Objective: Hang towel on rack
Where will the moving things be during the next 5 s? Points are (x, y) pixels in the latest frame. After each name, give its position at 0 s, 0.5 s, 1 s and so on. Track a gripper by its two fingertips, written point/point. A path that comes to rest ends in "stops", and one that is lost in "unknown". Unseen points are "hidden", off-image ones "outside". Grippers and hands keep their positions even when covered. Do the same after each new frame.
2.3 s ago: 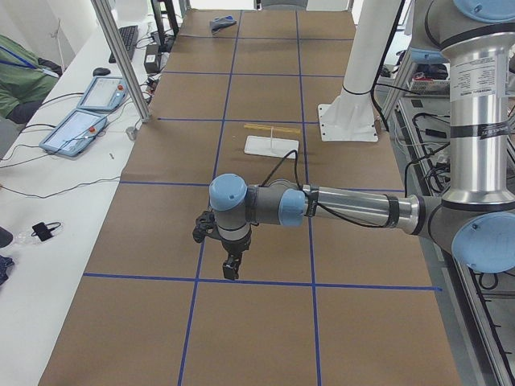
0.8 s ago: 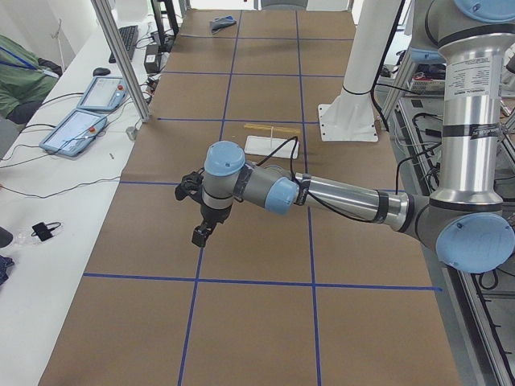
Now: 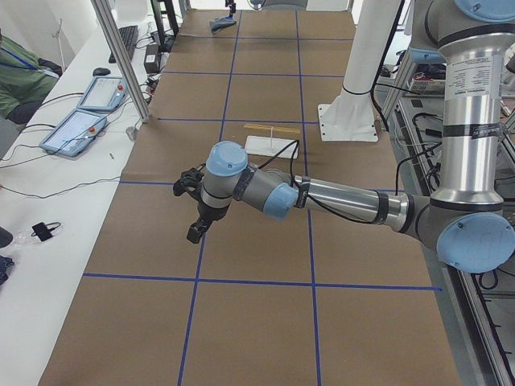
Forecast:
grey and blue towel: (222, 23) (222, 23) (222, 23) (220, 23) (217, 22) (214, 21) (214, 32) (214, 45) (214, 57) (215, 70) (216, 78)
robot's left gripper: (196, 240)/(214, 220) (196, 242)/(215, 221) (196, 243)/(214, 222) (196, 243)/(214, 222) (196, 243)/(214, 222) (196, 243)/(215, 222) (193, 235)/(212, 215) (189, 211)/(206, 191) (193, 159)/(202, 137) (209, 110)/(205, 88) (220, 84)/(209, 64)
robot's right gripper: (230, 17)/(226, 8) (224, 27)/(219, 17) (224, 31)/(220, 20) (222, 28)/(220, 23) (219, 23)/(219, 22) (211, 13)/(211, 13) (205, 13)/(204, 13) (203, 29)/(203, 28) (211, 45)/(211, 44) (218, 57)/(218, 57) (219, 63)/(219, 62)

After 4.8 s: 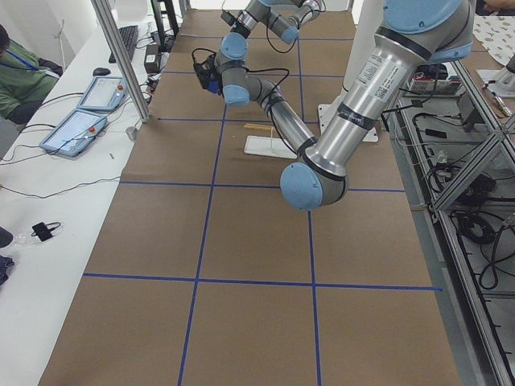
grey and blue towel: (216, 78) (216, 78) (215, 77) (214, 76) (214, 74) (215, 74) (216, 75) (216, 75) (217, 76) (222, 84) (227, 93)
robot's left gripper: (219, 93)/(210, 73) (217, 77)/(203, 60) (218, 79)/(203, 63) (224, 78)/(209, 62) (229, 78)/(214, 63) (227, 74)/(216, 63) (227, 74)/(216, 63) (221, 69)/(220, 68) (219, 65)/(219, 65) (215, 64)/(215, 64) (216, 70)/(216, 70)

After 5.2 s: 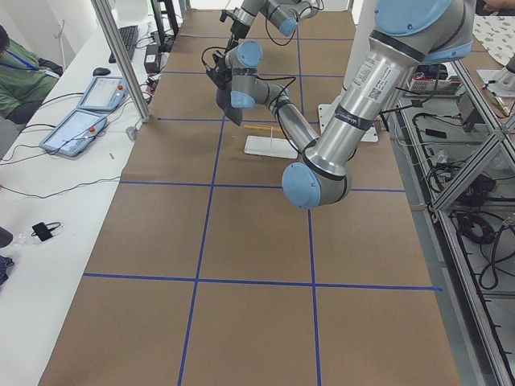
grey and blue towel: (229, 96) (241, 102) (252, 107) (262, 114) (263, 124) (264, 130) (263, 132) stops
robot's left gripper: (221, 69)/(221, 69) (242, 70)/(242, 70) (256, 85)/(256, 85) (262, 109)/(262, 109) (260, 126)/(259, 126) (255, 138)/(255, 138) (254, 145)/(253, 145) (252, 156)/(251, 150) (238, 179)/(238, 158) (211, 211)/(221, 192) (200, 252)/(212, 228)
robot's right gripper: (226, 60)/(226, 54) (222, 46)/(220, 36) (217, 37)/(214, 27) (214, 32)/(212, 22) (212, 23)/(209, 14) (214, 17)/(211, 8) (217, 13)/(213, 5) (218, 12)/(215, 4) (226, 14)/(223, 6) (234, 14)/(233, 6) (235, 11)/(234, 3)

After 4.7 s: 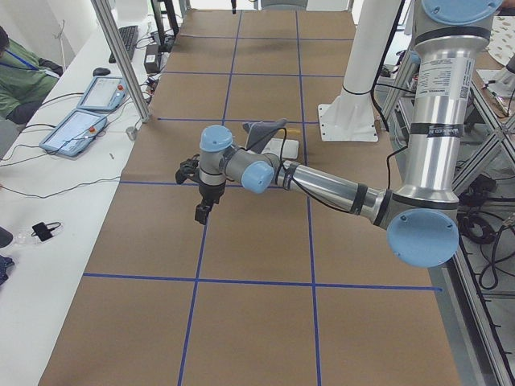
robot's left gripper: (203, 223)/(215, 204) (203, 266)/(214, 239) (215, 298)/(226, 268) (227, 301)/(237, 271) (228, 294)/(239, 265) stops
robot's right gripper: (235, 13)/(234, 5) (235, 11)/(234, 3) (238, 11)/(237, 3) (239, 11)/(238, 4) (244, 13)/(243, 5) (249, 10)/(249, 2) stops

